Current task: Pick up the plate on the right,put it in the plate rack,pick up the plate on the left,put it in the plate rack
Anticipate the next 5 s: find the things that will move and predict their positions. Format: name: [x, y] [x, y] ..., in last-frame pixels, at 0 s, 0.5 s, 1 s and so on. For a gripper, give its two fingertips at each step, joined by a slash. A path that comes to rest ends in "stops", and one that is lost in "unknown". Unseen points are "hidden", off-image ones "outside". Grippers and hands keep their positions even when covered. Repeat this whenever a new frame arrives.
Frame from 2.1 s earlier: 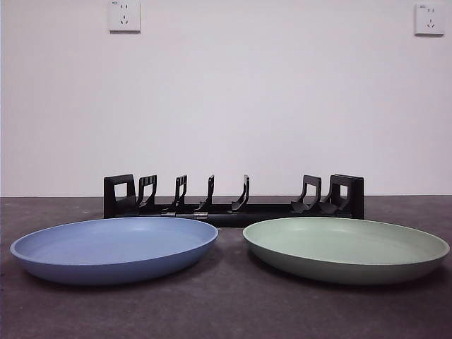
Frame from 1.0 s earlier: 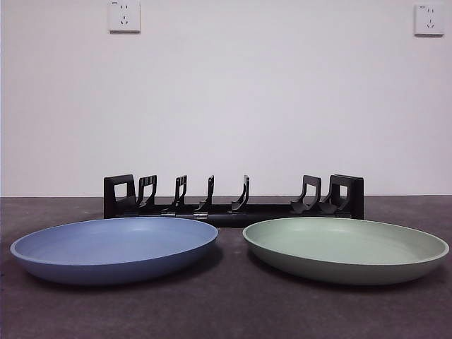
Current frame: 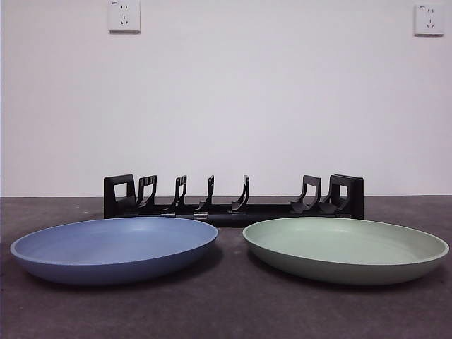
green plate: [346, 250] [346, 250] [346, 250] [346, 250] [346, 250] [341, 250] [347, 213] [327, 84] [301, 19] [278, 4] [277, 8]
left gripper: outside outside outside outside outside outside outside outside [225, 51]/[244, 0] [219, 49]/[236, 0] [221, 31]/[226, 16]
right gripper: outside outside [408, 101]/[451, 113] [379, 208]/[451, 222] [395, 244]/[448, 254] [405, 245]/[410, 250] [411, 190]/[416, 194] [398, 73]/[403, 77] [377, 19]/[382, 24] [353, 10]/[359, 14] [353, 19]/[358, 24]

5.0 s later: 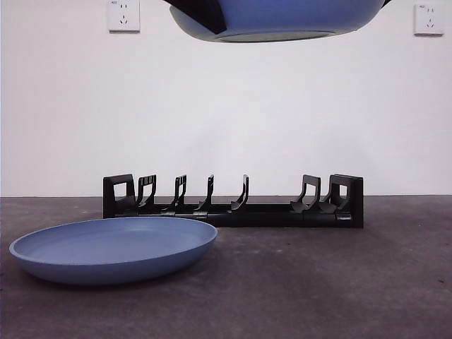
green plate: [277, 8] [269, 14] [240, 25] [195, 22] [171, 62] [169, 117] [171, 155] [172, 163] stops
left gripper: [221, 31]/[226, 16] [226, 33]/[228, 21] [223, 26]/[222, 17] [214, 3]/[209, 0] [174, 58]/[167, 57] [171, 86]/[170, 83] [166, 134]/[176, 128] [157, 96]/[175, 83] outside outside outside
right gripper: [353, 18]/[359, 23] [338, 20]/[351, 26] [304, 6]/[345, 18] outside outside outside outside outside [272, 0]/[328, 14] [189, 173]/[255, 195] [178, 231]/[235, 242]

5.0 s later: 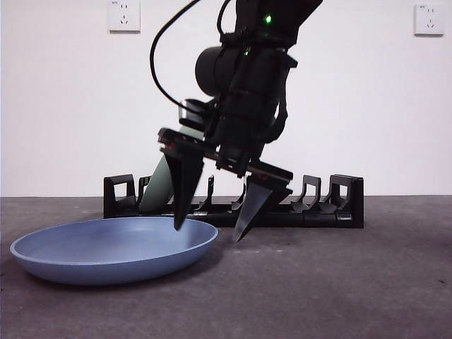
blue plate: [114, 251] [108, 253] [135, 209] [195, 108] [204, 74] [206, 78] [213, 68] [262, 16] [244, 66] [241, 110] [237, 157]
left gripper: outside outside outside [85, 69]/[129, 50] [125, 116]/[149, 80] [144, 99]/[147, 84] [153, 90]/[154, 76] outside [258, 54]/[251, 51] [256, 104]/[250, 101] [251, 163]/[247, 158]
right gripper: [177, 230]/[236, 242] [192, 240]/[215, 244] [225, 194]/[230, 196] [281, 100]/[287, 103] [298, 74]/[305, 77] [292, 65]/[311, 72] [265, 37]/[314, 57] outside outside outside outside

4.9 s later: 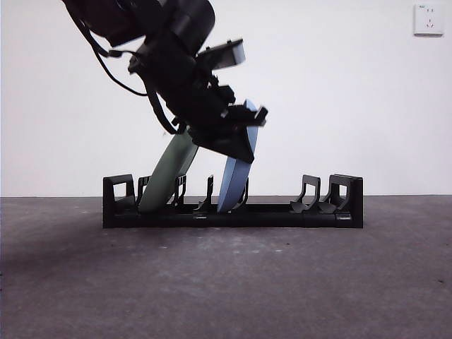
blue plate: [238, 157] [233, 160] [241, 166] stops
left gripper: [252, 162]/[248, 157] [245, 170]/[242, 164] [248, 178]/[248, 166] [201, 50]/[226, 40] outside outside outside outside outside outside outside

